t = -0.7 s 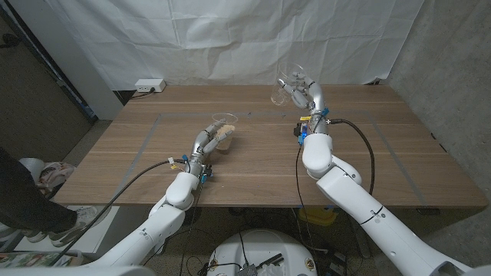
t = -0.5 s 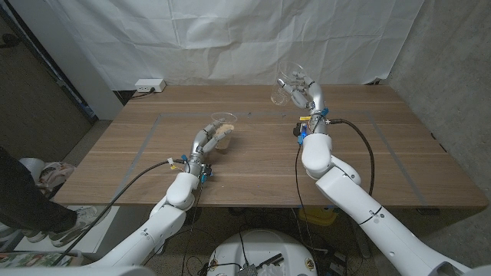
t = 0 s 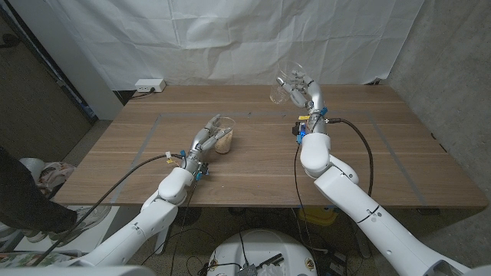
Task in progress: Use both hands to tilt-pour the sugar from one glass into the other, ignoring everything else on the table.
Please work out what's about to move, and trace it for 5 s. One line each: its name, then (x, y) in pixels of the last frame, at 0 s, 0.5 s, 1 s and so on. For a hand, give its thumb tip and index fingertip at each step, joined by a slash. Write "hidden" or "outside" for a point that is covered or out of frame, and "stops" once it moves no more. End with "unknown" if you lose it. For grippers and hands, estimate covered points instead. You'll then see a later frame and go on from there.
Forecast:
empty clear cup: (286, 82) (285, 84) (284, 85) (280, 95) (277, 104) (279, 110) (281, 118) (281, 125) (280, 130) (279, 133) (280, 137)
left robot hand: (231, 129)/(219, 115) (231, 128)/(222, 114) (232, 128)/(224, 113) (227, 123)/(220, 107) (223, 119)/(217, 100) (221, 114)/(216, 94) (220, 110)/(215, 90) (217, 108)/(214, 90) (216, 109)/(213, 92) (213, 109)/(211, 93) (211, 110)/(209, 94)
right robot hand: (277, 77)/(292, 71) (275, 79)/(292, 73) (274, 81)/(291, 74) (271, 91)/(286, 85) (269, 101)/(283, 95) (271, 107)/(285, 102) (272, 114)/(286, 110) (272, 121)/(287, 117) (270, 127)/(287, 121) stops

